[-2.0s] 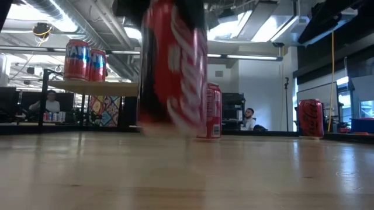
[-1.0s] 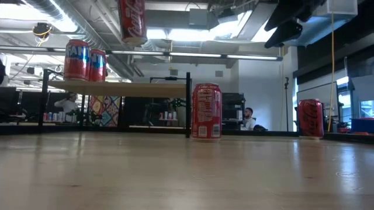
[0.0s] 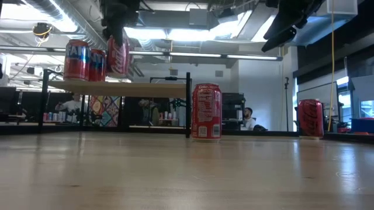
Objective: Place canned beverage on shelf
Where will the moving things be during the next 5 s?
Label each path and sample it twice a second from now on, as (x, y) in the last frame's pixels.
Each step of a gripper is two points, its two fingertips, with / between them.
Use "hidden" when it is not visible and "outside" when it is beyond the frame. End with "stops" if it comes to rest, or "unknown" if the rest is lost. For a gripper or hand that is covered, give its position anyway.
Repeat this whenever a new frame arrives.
red Coca-Cola can: (118, 57) (115, 63) (116, 65) stops
robot's left gripper: (118, 52)/(120, 46) (116, 61)/(118, 56) (117, 62)/(119, 57) (120, 57)/(122, 52) (147, 21)/(151, 10) (179, 10)/outside (190, 46)/(210, 26) (192, 86)/(219, 73) (171, 100)/(196, 98) (156, 99)/(179, 100) (164, 89)/(189, 82)
robot's right gripper: (264, 40)/(263, 51) (261, 46)/(260, 56) (262, 44)/(259, 56) (261, 43)/(258, 55) (256, 44)/(254, 57) (254, 52)/(248, 60) (242, 74)/(239, 77) (225, 96)/(227, 94) (216, 99)/(219, 99) (219, 93)/(216, 101) (220, 96)/(221, 95)

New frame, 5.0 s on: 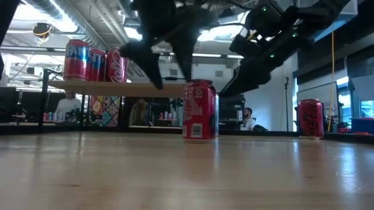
red Coca-Cola can: (199, 111) (199, 111) (191, 110) (190, 110) (188, 110) (182, 109) (180, 109) (182, 109) (185, 109) (189, 109) (188, 108)
robot's left gripper: (164, 89)/(189, 82) (184, 93)/(211, 86) (159, 97)/(182, 98) (162, 83)/(187, 77) (160, 95)/(184, 94) (136, 70)/(157, 64) (166, 54)/(194, 39) (164, 75)/(193, 65) (169, 82)/(197, 72) (175, 94)/(204, 84) (177, 95)/(200, 86)
robot's right gripper: (220, 96)/(221, 95) (209, 100)/(210, 100) (213, 92)/(206, 96) (207, 94)/(210, 91) (200, 100)/(203, 101) (208, 93)/(203, 95) (237, 68)/(237, 74) (248, 74)/(245, 78) stops

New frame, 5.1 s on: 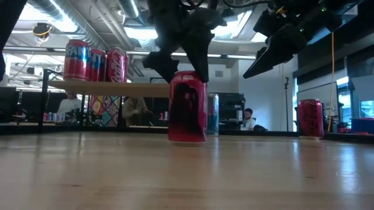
red Coca-Cola can: (188, 108) (182, 106) (179, 108) (179, 108) (178, 108) (170, 75) (138, 31) (111, 26) (106, 39) (107, 46) (103, 55)
robot's left gripper: (178, 95)/(198, 86) (193, 65)/(215, 48) (176, 73)/(205, 57) (171, 78)/(199, 65) (166, 98)/(191, 88) (167, 81)/(178, 71) (135, 16)/outside (106, 25)/(107, 15) (106, 35)/(108, 27) (109, 41)/(111, 33) (104, 49)/(105, 42)
robot's right gripper: (250, 72)/(244, 78) (248, 74)/(243, 79) (247, 79)/(243, 84) (248, 80)/(243, 84) (248, 80)/(243, 85) (243, 74)/(239, 80) (227, 45)/(228, 54) (225, 50)/(232, 61) (226, 52)/(233, 63) stops

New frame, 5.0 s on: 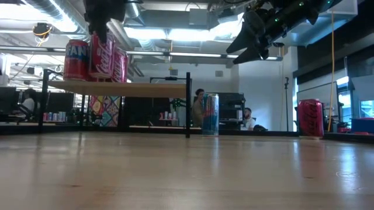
slim blue and silver can: (210, 114) (210, 114) (210, 114) (210, 114) (210, 114) (210, 114) (210, 114) (211, 109) (212, 78) (192, 41) (172, 50)
robot's left gripper: (105, 50)/(105, 43) (105, 51)/(105, 44) (106, 52)/(106, 44) (113, 38)/(116, 30) (140, 11)/outside outside outside outside outside outside outside
robot's right gripper: (227, 53)/(234, 63) (227, 53)/(234, 63) (227, 53)/(234, 63) (227, 53)/(234, 63) (225, 57)/(235, 65) (217, 97)/(226, 100) (207, 112)/(215, 113) (206, 113)/(211, 114) (211, 73)/(214, 76) (186, 34)/(189, 39) (159, 51)/(164, 54)

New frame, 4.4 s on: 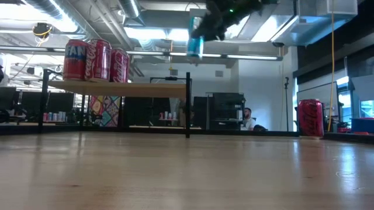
slim blue and silver can: (196, 39) (176, 48) (156, 57) (144, 61) (143, 64) stops
robot's right gripper: (192, 37)/(195, 41) (163, 45)/(167, 49) (145, 55)/(150, 58) (142, 58)/(147, 61) (139, 61)/(145, 65) (138, 59)/(146, 63) (137, 62)/(144, 63) (137, 62)/(144, 62) (140, 56)/(148, 56) (141, 45)/(148, 48) (160, 45)/(165, 49)

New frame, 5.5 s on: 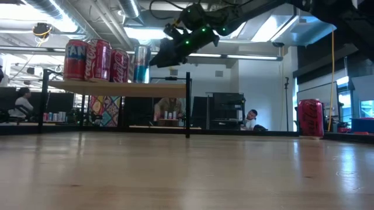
robot's left gripper: outside outside outside (180, 2)/outside outside outside outside outside outside outside outside
robot's right gripper: (151, 63)/(158, 66) (151, 68)/(158, 69) (195, 5)/(194, 18) outside/(246, 6) outside/(292, 16) outside/(292, 24) outside/(291, 24) (311, 0)/(291, 24) (312, 1)/(292, 25) (311, 1)/(291, 25) (308, 1)/(289, 24)

